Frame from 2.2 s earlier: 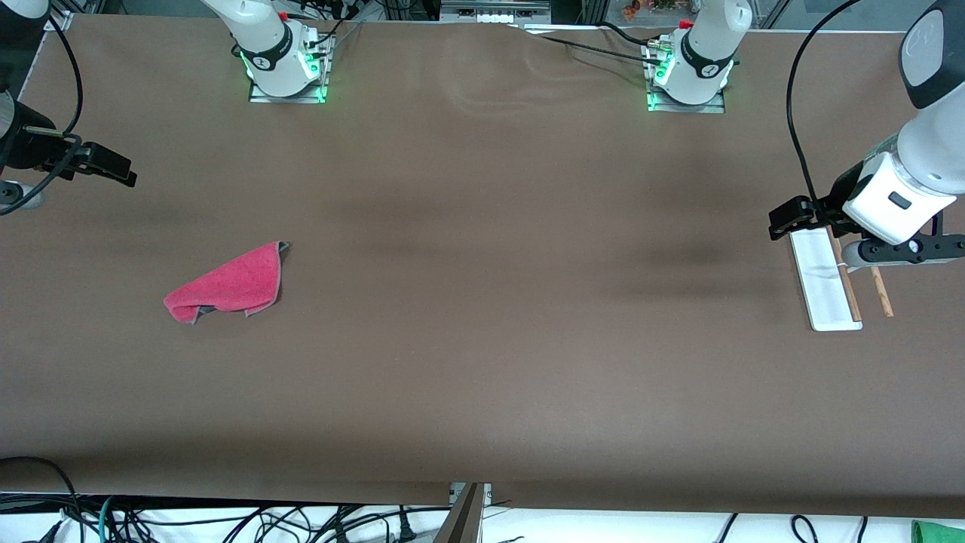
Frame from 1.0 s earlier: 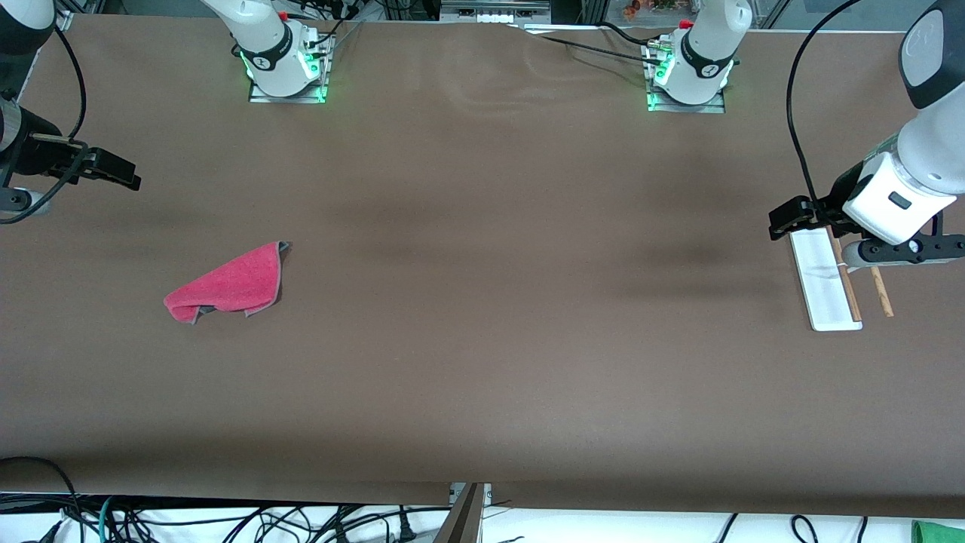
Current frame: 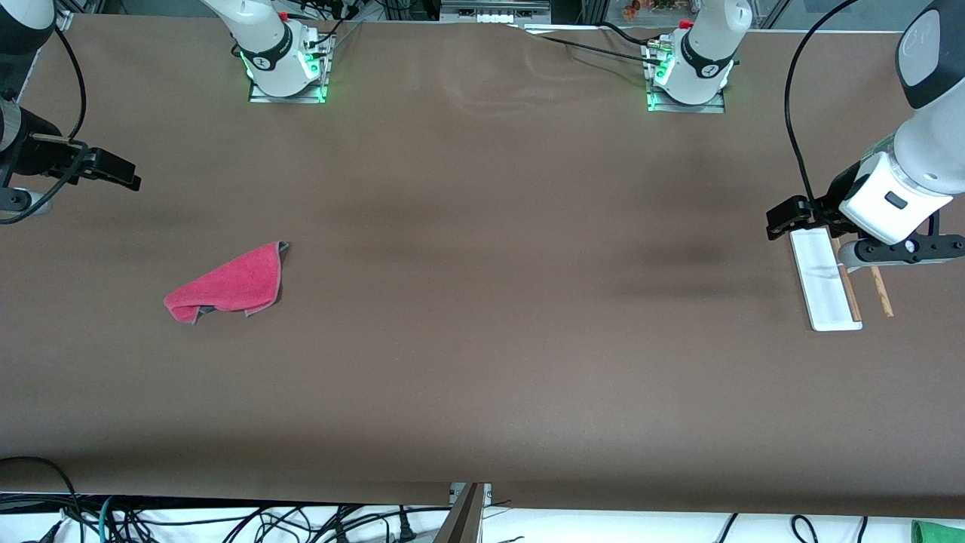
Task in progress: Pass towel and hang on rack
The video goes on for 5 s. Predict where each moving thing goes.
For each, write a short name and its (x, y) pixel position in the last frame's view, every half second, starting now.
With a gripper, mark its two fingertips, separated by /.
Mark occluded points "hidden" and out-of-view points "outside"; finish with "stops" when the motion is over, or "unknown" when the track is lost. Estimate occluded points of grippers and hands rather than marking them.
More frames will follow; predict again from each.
robot's right gripper: (79, 179)/(134, 185) (102, 199)/(156, 198) (127, 264)/(176, 252) (123, 318)/(169, 303) (142, 328)/(185, 314) (156, 330)/(197, 317) (165, 324)/(205, 314) (170, 320)/(203, 312) (181, 318)/(197, 314) (190, 317)/(191, 317) (191, 313)/(192, 313)

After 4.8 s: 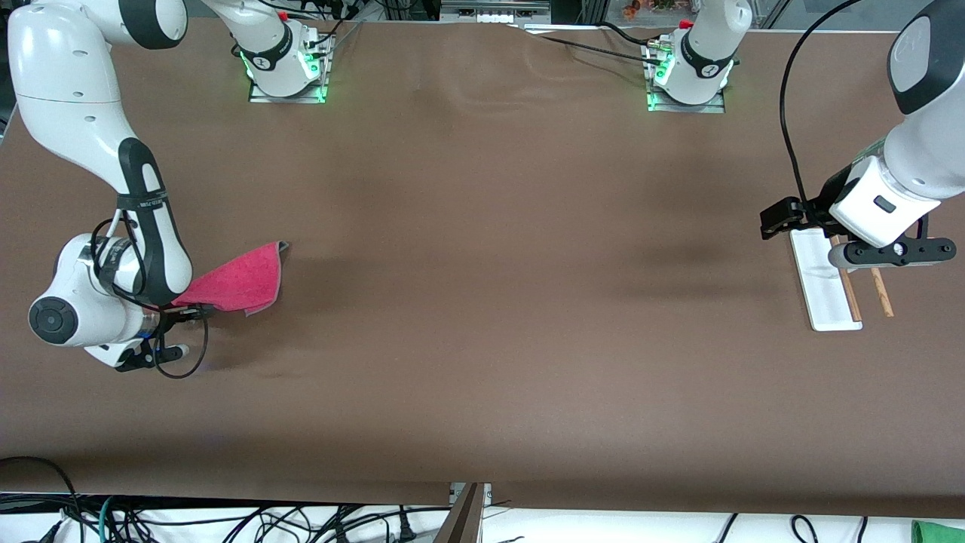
pink towel: (234, 285) (232, 282) (223, 289) (295, 273) (369, 257) (439, 237) (499, 213) (523, 192) (526, 184) (535, 181) (541, 182)
robot's left gripper: (765, 233)/(822, 231) (765, 233)/(822, 231) (765, 233)/(822, 231) (764, 233)/(821, 231) (742, 229)/(798, 238) (686, 233)/(728, 256) (625, 237)/(648, 268) (581, 217)/(585, 252) (566, 192)/(557, 224) (567, 180)/(551, 211) (572, 169)/(554, 195)
robot's right gripper: (191, 315)/(192, 314) (177, 306)/(177, 306) (179, 290)/(180, 290) (223, 274)/(224, 274) (329, 240)/(330, 239) (420, 211)/(421, 210) (494, 185)/(495, 184) (531, 161)/(532, 160) (542, 152)/(542, 151) (557, 148)/(558, 147) (562, 145)/(563, 145)

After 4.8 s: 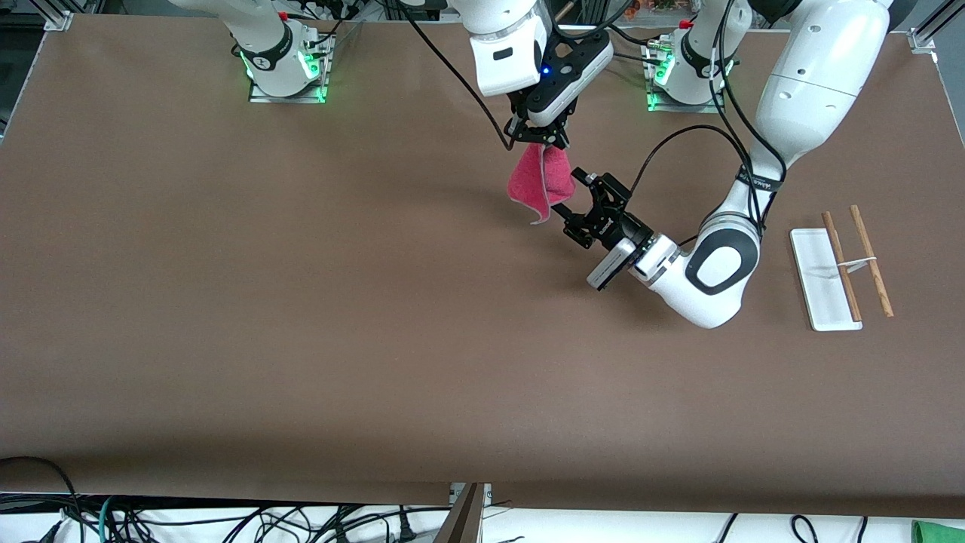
pink towel: (540, 180) (543, 186) (546, 193) (549, 200) (565, 223) (607, 238) (729, 236) (822, 266) (862, 253) (873, 258) (872, 261)
robot's left gripper: (574, 171)/(555, 201) (563, 175)/(557, 183) (561, 176)/(561, 177) (563, 178)/(563, 179) (566, 180)/(565, 181) (651, 195)/(650, 196) (773, 214)/(773, 215) (874, 220)/(873, 221) (935, 224)/(935, 225) (959, 242)/(959, 243) (950, 256)/(952, 258)
robot's right gripper: (560, 145)/(561, 145) (573, 147)/(574, 146) (579, 148)/(580, 147) (577, 151)/(583, 145) (557, 162)/(598, 126) (537, 166)/(587, 125) (426, 187)/(480, 157) (308, 233)/(359, 222) (202, 242)/(250, 243) (108, 201)/(161, 205) (78, 176)/(136, 181)

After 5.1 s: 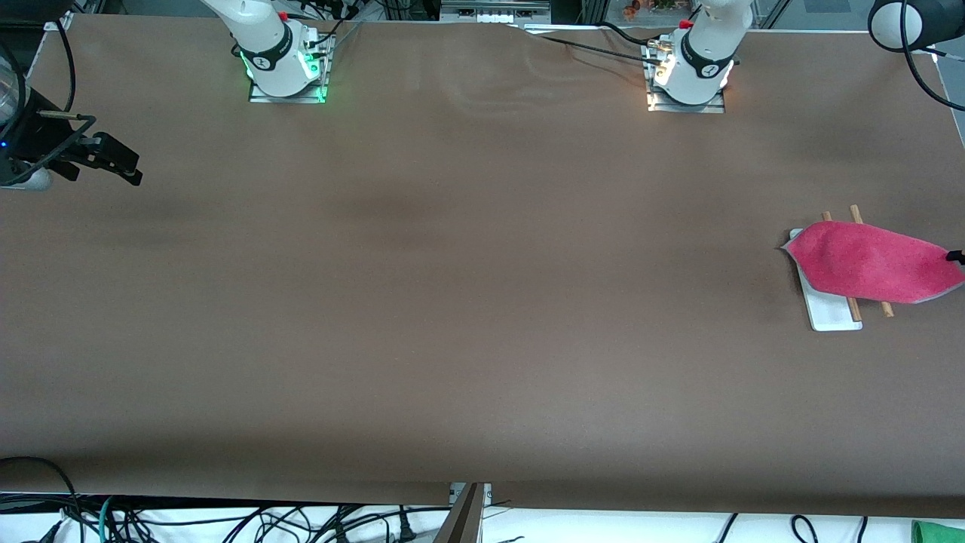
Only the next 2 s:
pink towel: (871, 261) (844, 262) stops
robot's left gripper: (950, 257)/(952, 261) (952, 251)/outside (929, 263)/(963, 308) (869, 237)/(922, 264) (825, 245)/(881, 250)

